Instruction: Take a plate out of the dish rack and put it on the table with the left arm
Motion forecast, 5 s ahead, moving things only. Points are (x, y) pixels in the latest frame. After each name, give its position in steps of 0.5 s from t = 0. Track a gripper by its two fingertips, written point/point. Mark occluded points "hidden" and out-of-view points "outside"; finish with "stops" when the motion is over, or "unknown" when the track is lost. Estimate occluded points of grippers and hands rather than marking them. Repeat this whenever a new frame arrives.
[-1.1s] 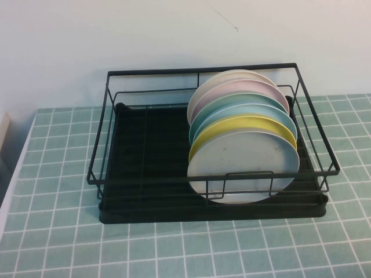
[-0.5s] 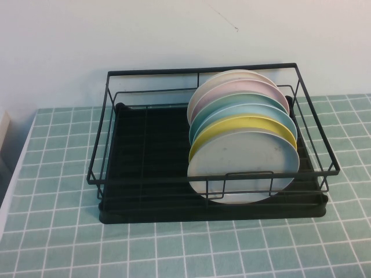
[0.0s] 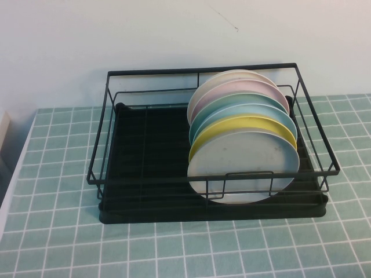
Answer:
grey plate: (243, 167) (243, 167) (243, 167) (243, 167) (243, 167) (243, 167) (243, 167) (243, 167) (249, 167) (288, 118) (275, 165)
robot's left gripper: outside outside outside outside outside (121, 53)/(121, 54) (179, 113)/(195, 130) (207, 137)/(222, 152) (231, 143)/(242, 152) (248, 86)/(254, 90) (207, 156)/(209, 157)

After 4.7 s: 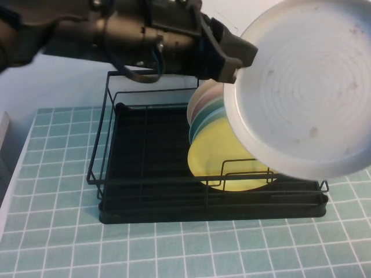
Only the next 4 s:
grey plate: (313, 86) (250, 218) (250, 243) (250, 265) stops
robot's left gripper: (256, 59)/(258, 60) (192, 189)/(194, 189) (195, 239)/(197, 239) (200, 243)/(219, 240) (177, 159)/(177, 159) (82, 163)/(83, 163) (25, 257)/(25, 257) outside outside

